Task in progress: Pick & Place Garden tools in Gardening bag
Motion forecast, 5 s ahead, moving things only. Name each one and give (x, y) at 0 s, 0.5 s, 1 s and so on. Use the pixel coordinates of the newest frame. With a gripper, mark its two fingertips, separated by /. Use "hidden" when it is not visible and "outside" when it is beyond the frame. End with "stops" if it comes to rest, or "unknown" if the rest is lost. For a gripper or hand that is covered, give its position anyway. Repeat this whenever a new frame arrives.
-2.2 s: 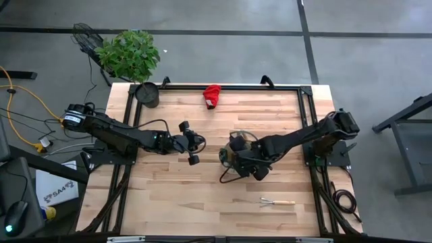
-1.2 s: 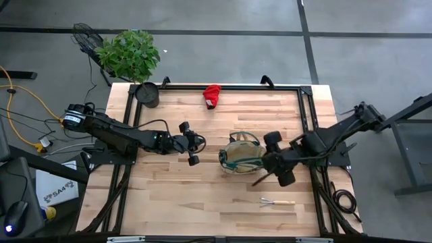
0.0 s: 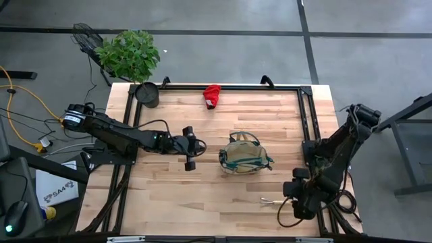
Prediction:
wooden-handled hand rake: (277, 202) (277, 202) (277, 202) (277, 202) (277, 202) (280, 195) (275, 185) (263, 173) (247, 153) (239, 148) (238, 147)
robot's left gripper: (205, 149)/(205, 149) (205, 149)/(205, 149) (206, 150)/(206, 150) (206, 150)/(206, 150) (206, 150)/(206, 150) (210, 151)/(210, 151) (216, 152)/(216, 152) (223, 149)/(223, 149) (226, 138)/(227, 146) (236, 135)/(238, 146) (235, 135)/(237, 146)
robot's right gripper: (292, 202)/(291, 192) (293, 208)/(292, 198) (291, 209)/(291, 200) (290, 208)/(290, 201) (290, 206)/(290, 203) (294, 196)/(294, 193) (298, 183)/(298, 180) (279, 169)/(278, 166) (263, 142)/(262, 140) (246, 133)/(244, 132) (240, 135)/(239, 135)

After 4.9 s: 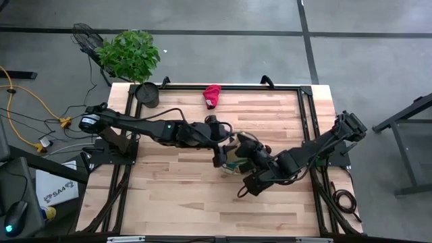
robot's left gripper: (234, 133)/(237, 144) (235, 136)/(237, 147) (236, 142)/(237, 145) (235, 143)/(236, 146) (231, 137)/(231, 140) (240, 144)/(240, 147) (242, 146)/(241, 149) stops
robot's right gripper: (241, 135)/(239, 135) (238, 136)/(237, 136) (238, 136)/(237, 136) (240, 139)/(238, 137) (250, 148)/(251, 141) (251, 155)/(254, 146) (245, 156)/(248, 147) (251, 155)/(251, 145) (251, 159)/(251, 148) (244, 156)/(244, 146) (234, 157)/(233, 147)

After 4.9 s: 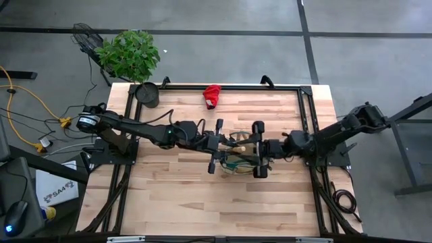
wooden-handled hand rake: (236, 150) (236, 151) (236, 152) (236, 153) (240, 152) (250, 153) (257, 176) (249, 178) stops
robot's left gripper: (241, 148)/(241, 152) (241, 150)/(241, 153) (241, 150)/(240, 154) (241, 151)/(240, 155) (241, 148)/(238, 159) (239, 145)/(237, 157) (233, 143)/(232, 154) stops
robot's right gripper: (236, 156)/(236, 145) (232, 158)/(231, 147) (232, 157)/(232, 150) (232, 156)/(232, 152) (232, 151)/(232, 147) (246, 148)/(247, 145) (250, 180)/(250, 177) (243, 183)/(243, 180) stops

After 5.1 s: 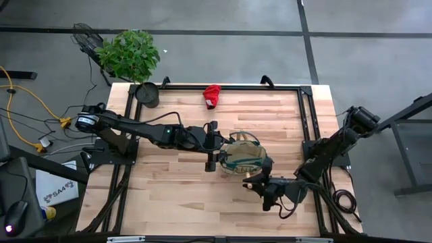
wooden-handled hand rake: (248, 178) (244, 172) (243, 168) stops
robot's left gripper: (232, 143)/(232, 154) (232, 143)/(232, 154) (232, 143)/(232, 154) (232, 143)/(232, 154) (232, 143)/(231, 154) (232, 143)/(231, 154) (231, 139)/(231, 150) (219, 121)/(224, 130) (207, 97)/(213, 103) (205, 89)/(212, 92) (204, 89)/(214, 93)
robot's right gripper: (243, 185)/(243, 182) (238, 179)/(238, 176) (238, 173)/(238, 170) (237, 169)/(238, 166) (237, 169)/(238, 166) (237, 172)/(238, 164) (242, 171)/(244, 159) (254, 152)/(259, 141) (258, 148)/(264, 138) stops

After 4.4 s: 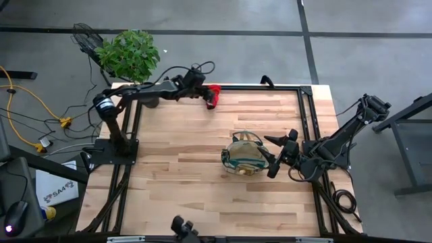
red gardening glove: (212, 97) (212, 97) (213, 97) (213, 99) (213, 101) (214, 104) (217, 108) (223, 114) (229, 120) (231, 127) (235, 136)
robot's left gripper: (204, 89)/(210, 92) (204, 88)/(214, 92) (205, 94)/(215, 97) (207, 98)/(212, 100) (208, 105)/(208, 105) (209, 105)/(209, 106) (212, 107)/(212, 107) (222, 111)/(222, 112) (227, 119)/(227, 120) (230, 124)/(229, 124) (231, 136)/(231, 137)
robot's right gripper: (258, 148)/(264, 138) (258, 148)/(264, 139) (257, 149)/(263, 139) (257, 151)/(262, 141) (257, 152)/(262, 142) (257, 152)/(262, 142) (268, 152)/(272, 141) (276, 153)/(278, 143) (274, 156)/(274, 146) (270, 148)/(270, 139) (272, 147)/(273, 139)

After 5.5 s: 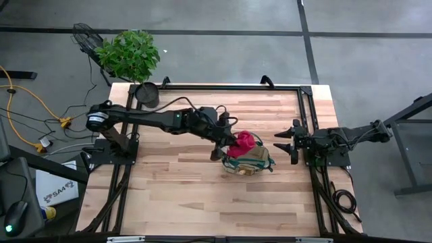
red gardening glove: (241, 144) (244, 146) (245, 148) (243, 150) (242, 150) (246, 155) stops
robot's left gripper: (239, 143)/(239, 144) (245, 145)/(245, 145) (243, 147)/(243, 148) (240, 149)/(239, 150) (239, 148)/(239, 150) (243, 145)/(241, 155) (240, 135)/(239, 145) (221, 131)/(220, 142) (189, 129)/(190, 138) (174, 131)/(174, 141) (171, 133)/(171, 142)

